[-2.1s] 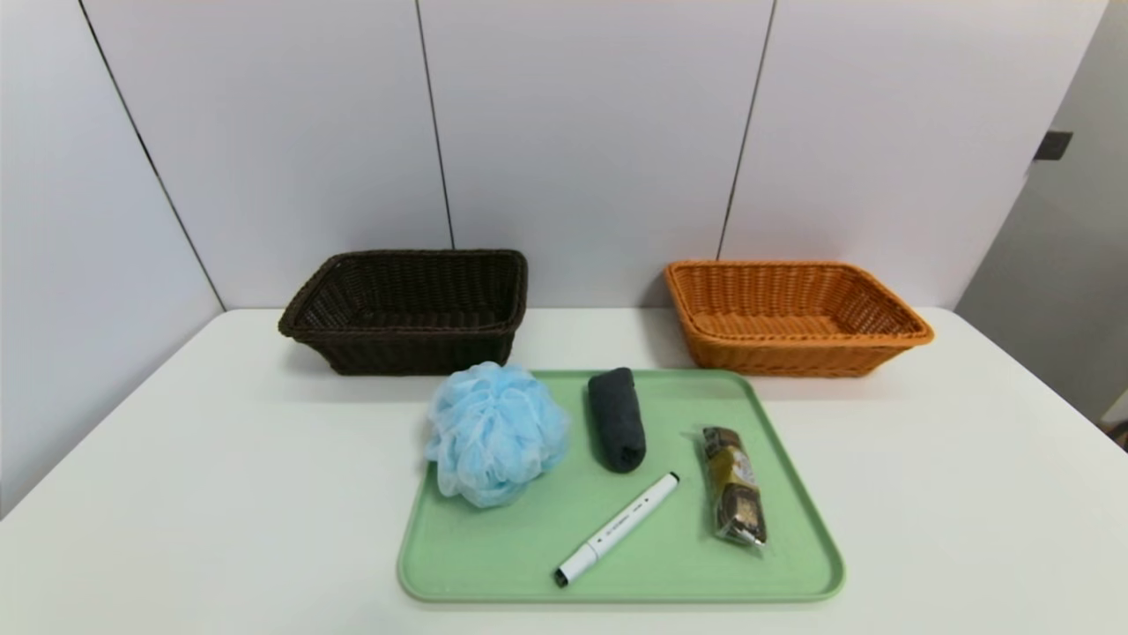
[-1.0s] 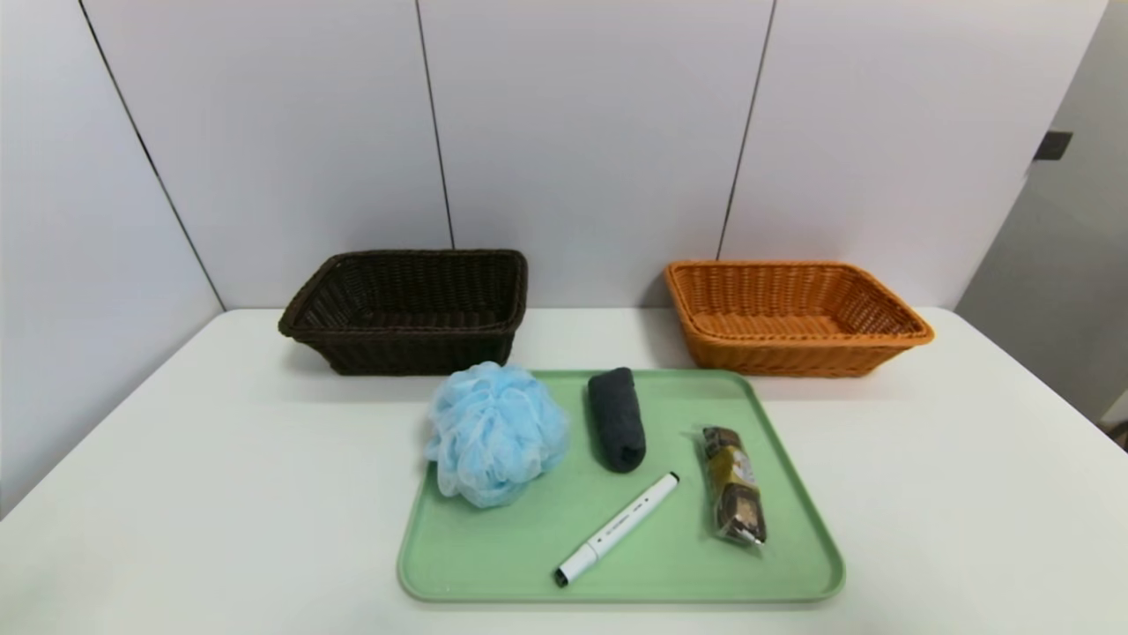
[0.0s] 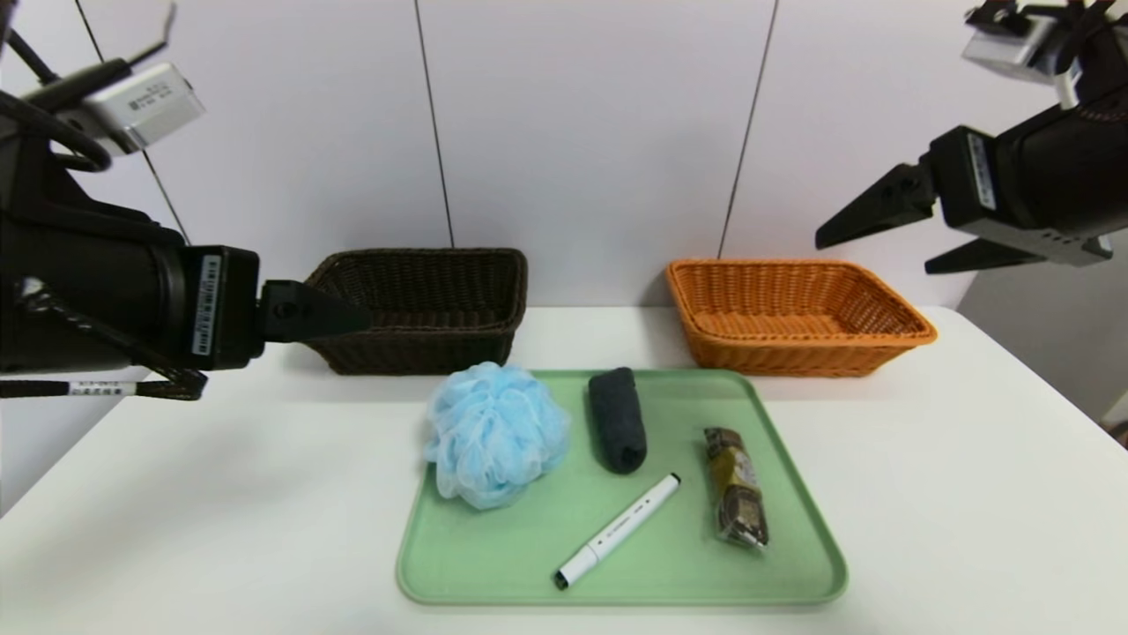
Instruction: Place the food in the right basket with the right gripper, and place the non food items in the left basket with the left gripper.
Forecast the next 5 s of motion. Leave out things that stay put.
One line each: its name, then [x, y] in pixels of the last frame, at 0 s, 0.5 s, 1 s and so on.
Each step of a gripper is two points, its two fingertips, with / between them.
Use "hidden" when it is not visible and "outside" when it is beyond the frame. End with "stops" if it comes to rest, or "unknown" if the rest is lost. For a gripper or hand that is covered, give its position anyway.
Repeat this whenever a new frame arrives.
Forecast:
wrapped brown snack: [733, 485] [733, 485] [733, 485] [733, 485] [733, 485] [733, 485] [735, 485] [735, 481] [727, 445] [735, 348] [765, 209]
robot's left gripper: [256, 314]/[367, 318] [285, 350]/[395, 358] [285, 350]/[394, 357] [281, 356]/[390, 365] [284, 364]/[392, 374] [289, 366]/[396, 377] [294, 368]/[401, 378] [296, 368]/[403, 379] [296, 372]/[402, 383] [295, 380]/[401, 392] [292, 382]/[399, 394]
robot's right gripper: [823, 252]/[926, 275] [745, 385]/[858, 403] [711, 463]/[822, 472] [697, 489]/[801, 493] [686, 478]/[785, 486] [686, 461]/[783, 475] [689, 465]/[778, 478] [720, 477]/[740, 480] [727, 456]/[736, 458] [709, 287]/[716, 291] [773, 172]/[779, 176]

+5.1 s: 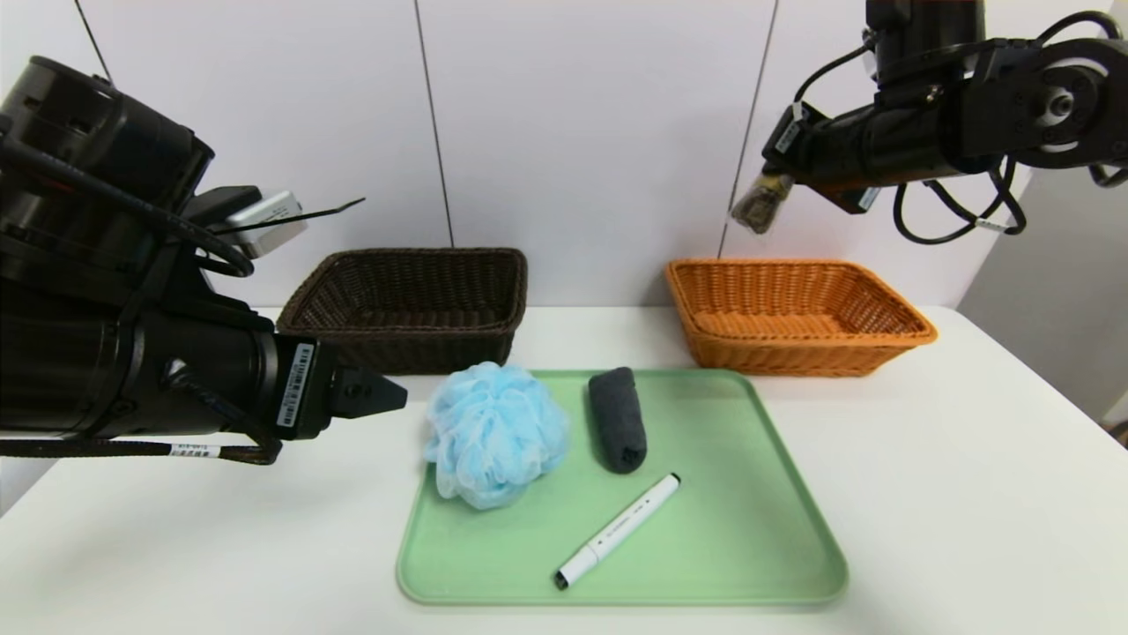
wrapped brown snack: [769, 190] [766, 242] [753, 298] stops
robot's left gripper: [292, 382]/[399, 394] [299, 376]/[405, 387] [301, 374]/[407, 385] [315, 351]/[419, 359] [315, 339]/[420, 340] [358, 366]/[468, 374] [429, 394]/[533, 403] [464, 398]/[559, 405] [477, 412]/[567, 420] [475, 422]/[563, 428] [482, 427]/[558, 432]
robot's right gripper: [778, 172]/[785, 176] [771, 228]/[777, 231] [761, 259]/[784, 271] [749, 274]/[799, 296] [749, 225]/[816, 255] [793, 269]/[898, 294] [864, 326]/[986, 343] [873, 341]/[994, 361] stops

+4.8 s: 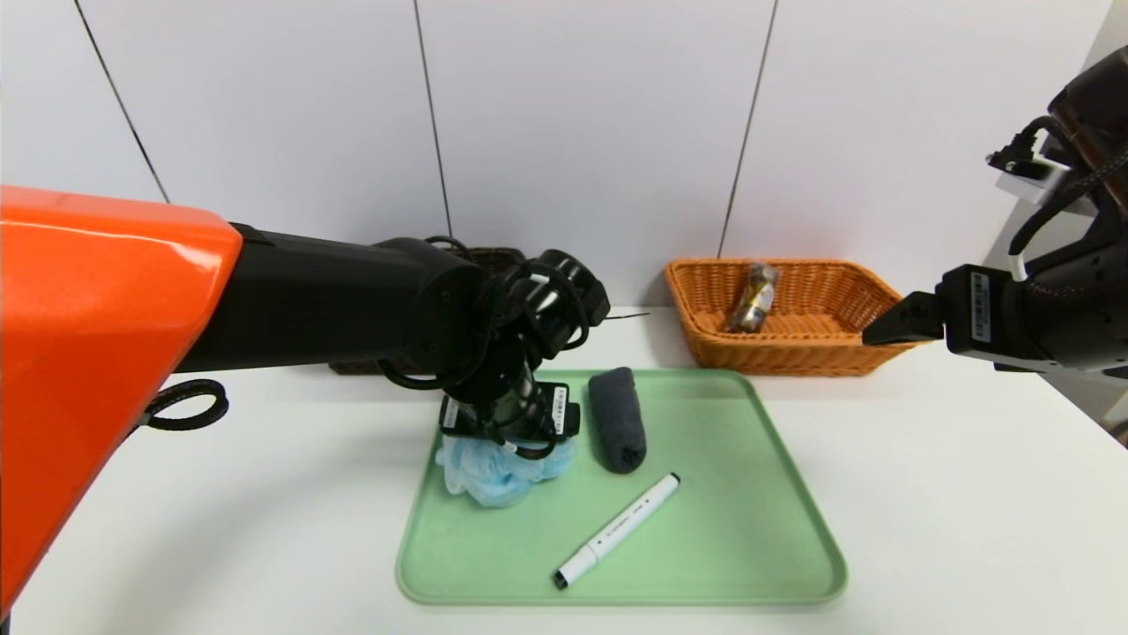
blue bath pouf: [504, 444] [506, 447] [506, 443] [503, 433] [494, 406] [471, 339] [448, 272] [389, 204] [360, 232] [365, 272] [372, 281]
robot's left gripper: [477, 425]/[563, 431] [497, 426]/[543, 429] [505, 417]/[535, 418] [502, 401]/[530, 401] [493, 375]/[518, 374] [493, 353]/[516, 351] [457, 254]/[479, 250] [375, 181]/[392, 177] [345, 214]/[353, 213] [359, 251]/[364, 250] [366, 264]/[371, 263]
robot's right gripper: [873, 342]/[995, 362] [866, 334]/[985, 353] [863, 334]/[982, 353] [861, 336]/[980, 355] [858, 338]/[975, 356] [856, 339]/[974, 356] [848, 334]/[964, 352] [841, 336]/[955, 354] stops

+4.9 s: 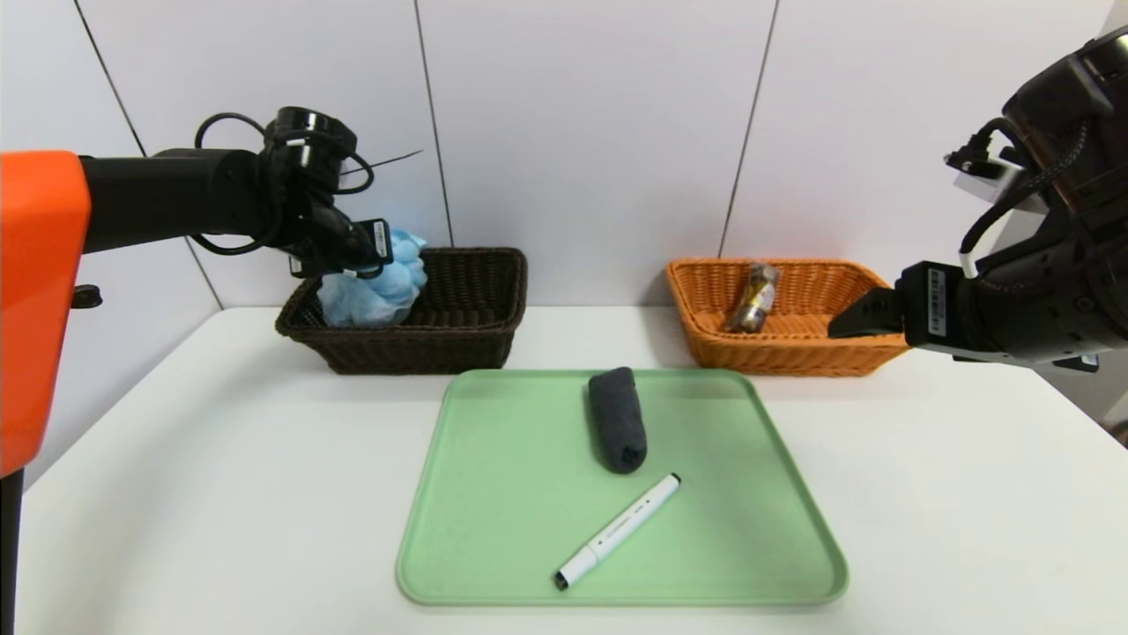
blue bath pouf: [372, 280] [375, 288] [375, 288] [393, 295] [393, 295] hidden hidden [393, 295] stops
robot's left gripper: [365, 263]/[370, 262] [361, 275]/[377, 272] [339, 269]/[390, 262] [316, 208]/[392, 199] [392, 224]/[488, 220] [514, 348]/[602, 388] [589, 426]/[693, 500] [597, 444]/[694, 524] [598, 457]/[687, 539] [595, 465]/[681, 546] [594, 483]/[682, 558]
robot's right gripper: [840, 335]/[954, 353] [840, 336]/[954, 353] [839, 336]/[953, 353] [839, 337]/[953, 354] [842, 340]/[958, 357] [853, 347]/[971, 362] [868, 396]/[975, 371] [843, 365]/[932, 341] [874, 376]/[966, 358] [882, 379]/[976, 363] [884, 382]/[979, 365]

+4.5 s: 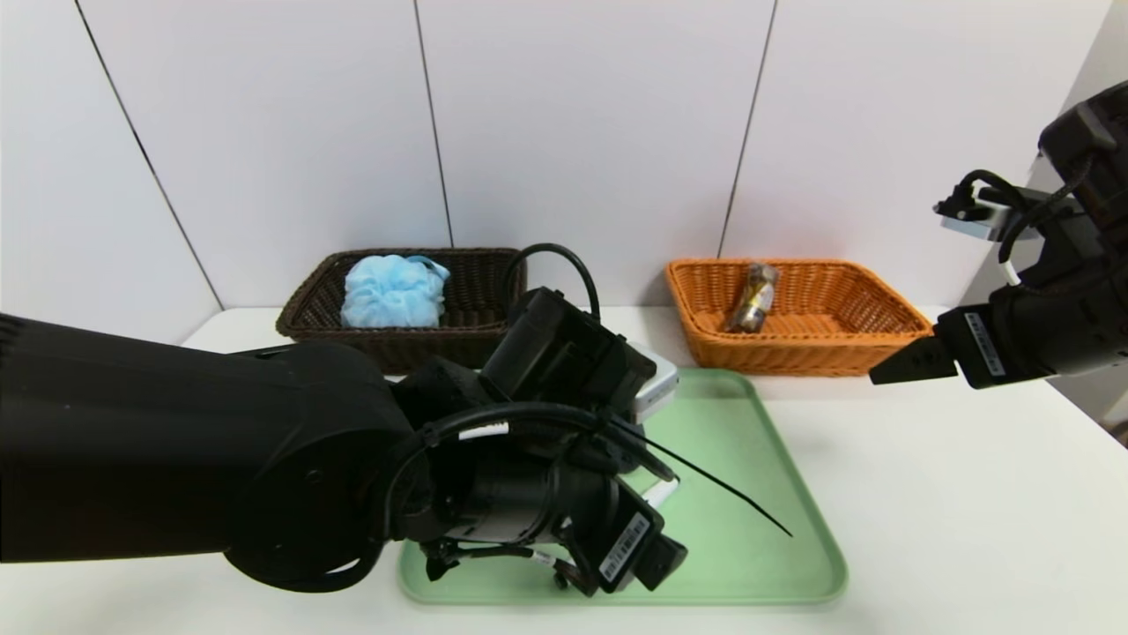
white marker pen: [617, 529] [617, 529] [617, 529] [617, 529] [617, 529] [617, 529] [617, 529] [619, 522] [628, 485] [576, 415] [514, 340]
robot's left gripper: [594, 465]/[680, 546] [594, 485]/[682, 559] [594, 499]/[679, 572] [593, 497]/[675, 568] [590, 501]/[671, 571] [588, 503]/[668, 572] [598, 518]/[650, 563] [615, 532]/[622, 538] [628, 492]/[636, 497] [603, 374]/[611, 377] [471, 291]/[478, 291]

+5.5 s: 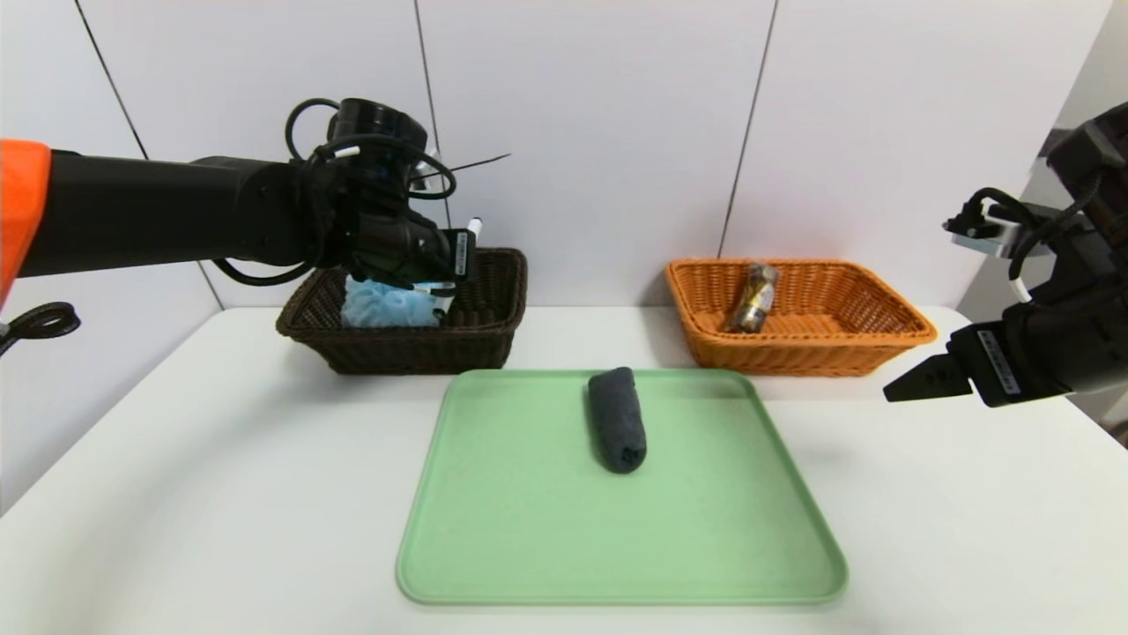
white marker pen: [457, 270] [460, 276] [468, 291] [469, 303] [469, 306] [469, 307] [469, 307] hidden hidden [469, 307] [469, 307]
robot's left gripper: [458, 267]/[464, 267] [462, 271]/[467, 271] [469, 297]/[474, 297] [451, 298]/[488, 297] [430, 241]/[491, 239] [499, 240]/[587, 241] [555, 319]/[649, 320] [566, 385]/[654, 391] [574, 397]/[659, 403] [569, 400]/[650, 404] [579, 408]/[633, 412]

